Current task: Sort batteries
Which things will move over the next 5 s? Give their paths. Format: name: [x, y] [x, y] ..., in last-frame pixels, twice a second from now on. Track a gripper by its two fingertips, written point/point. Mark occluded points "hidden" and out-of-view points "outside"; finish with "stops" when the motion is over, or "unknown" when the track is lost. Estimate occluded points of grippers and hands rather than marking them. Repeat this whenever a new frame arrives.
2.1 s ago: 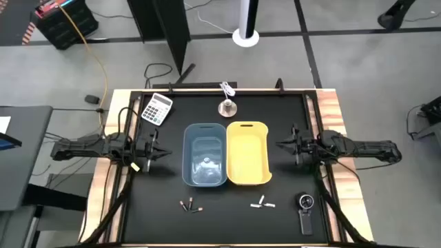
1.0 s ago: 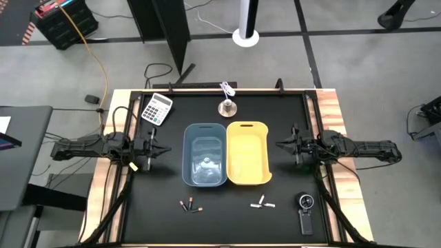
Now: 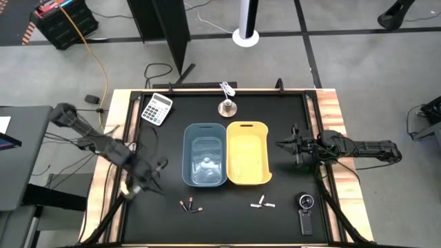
left gripper: [165, 193]/[163, 194] [177, 204]/[175, 210] [183, 207]/[179, 214] [185, 203]/[179, 210] [186, 203]/[179, 209] [187, 203]/[179, 208] [188, 203]/[180, 208] [188, 203]/[180, 208] [187, 203]/[181, 207] stops

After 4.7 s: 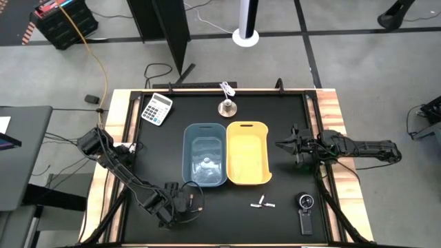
left gripper: [185, 204]/[181, 207] [184, 204]/[180, 207] [185, 198]/[181, 201] [198, 167]/[194, 170] [205, 153]/[202, 160] [203, 158]/[199, 167] [191, 189]/[184, 196] [190, 200]/[182, 204] [193, 200]/[184, 203] [195, 200]/[186, 201] [196, 200]/[187, 201]

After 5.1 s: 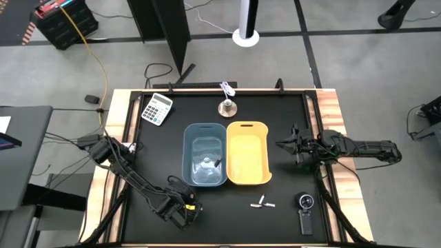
black and copper battery: hidden hidden hidden hidden hidden hidden hidden [196, 165] [200, 168] [204, 173] [208, 178]
left gripper: [196, 200]/[187, 200] [194, 200]/[189, 200] [194, 200]/[189, 200] [192, 200]/[188, 200] [196, 188]/[191, 188] [203, 169]/[197, 168] [207, 156]/[200, 154] [197, 193]/[191, 190] [200, 211]/[194, 204] stops

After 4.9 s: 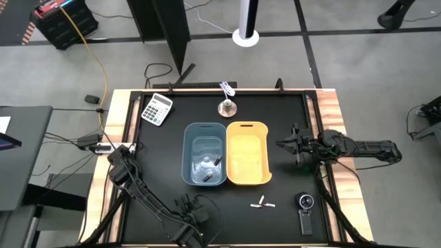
left gripper: [198, 214]/[195, 206] [198, 214]/[195, 206] [198, 214]/[195, 207] [198, 213]/[195, 207] [198, 212]/[196, 208] [197, 211]/[195, 207] [197, 210]/[194, 206] [195, 208]/[193, 204] [201, 193]/[198, 188] [208, 174]/[204, 168] [209, 174]/[205, 161]

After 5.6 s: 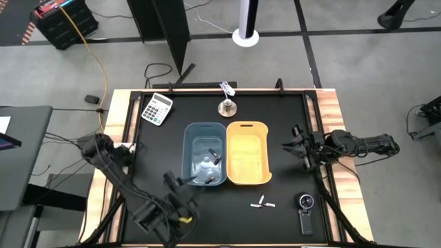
white battery: [269, 205] [269, 205] [269, 205] [269, 205] [269, 205] [269, 205] [269, 205] [269, 205] [269, 206] [269, 207] [280, 198]
left gripper: [198, 205]/[197, 176] [203, 203]/[204, 175] [209, 192]/[207, 176] [209, 190]/[208, 176] stops
right gripper: [281, 145]/[283, 149] [280, 145]/[282, 149] [279, 146]/[280, 150] [274, 154]/[276, 159] [275, 172]/[277, 180] [273, 185]/[274, 194] [269, 195]/[270, 204] [267, 202]/[267, 209] [267, 204]/[267, 209] [268, 205]/[268, 209] [277, 196]/[277, 200]

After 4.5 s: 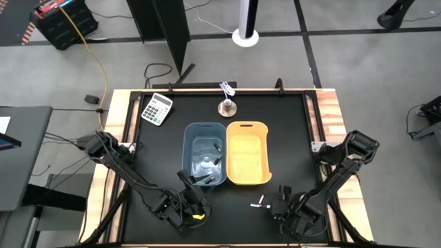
white battery: [269, 207] [280, 198] [275, 179] [268, 167] [262, 156] [256, 147] stops
right gripper: [268, 205]/[268, 209] [277, 196]/[277, 200] [273, 179]/[272, 183] [269, 180]/[270, 187] [265, 180]/[267, 191] [262, 182]/[264, 194] [260, 190]/[264, 199] [257, 197]/[263, 203] stops

